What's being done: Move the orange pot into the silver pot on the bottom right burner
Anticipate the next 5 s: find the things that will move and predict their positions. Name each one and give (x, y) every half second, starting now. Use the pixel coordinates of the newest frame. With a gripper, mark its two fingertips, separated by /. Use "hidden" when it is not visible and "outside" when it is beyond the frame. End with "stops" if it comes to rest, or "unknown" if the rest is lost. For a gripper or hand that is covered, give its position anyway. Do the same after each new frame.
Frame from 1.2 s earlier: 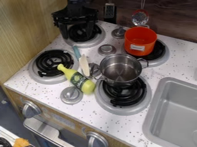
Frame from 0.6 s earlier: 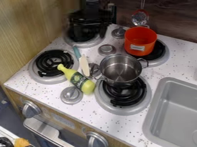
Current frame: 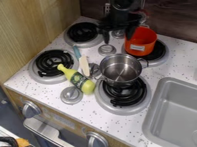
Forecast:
orange pot: (140, 41) (140, 41) (140, 41) (140, 41) (140, 41) (139, 41) (137, 40) (133, 35) (126, 34) (131, 40) (139, 48)
black robot gripper: (106, 43)/(128, 40) (117, 40)/(138, 37) (118, 44)/(139, 40) (120, 46)/(136, 42) (123, 47)/(132, 44) (122, 47)/(128, 44) (120, 47)/(126, 43) (116, 43)/(122, 39) (108, 43)/(114, 38) (111, 50)/(118, 45) (119, 60)/(125, 54)

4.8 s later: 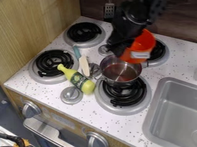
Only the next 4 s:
orange pot: (138, 46) (138, 53) (127, 60) (127, 58) (131, 58) (122, 66) (120, 67) stops
black robot gripper: (117, 56)/(124, 51) (118, 64)/(125, 59) (108, 72)/(115, 66) (109, 70)/(115, 64) (106, 70)/(118, 64) (107, 73)/(122, 64) (106, 71)/(124, 60) (107, 62)/(128, 55) (107, 56)/(131, 52)

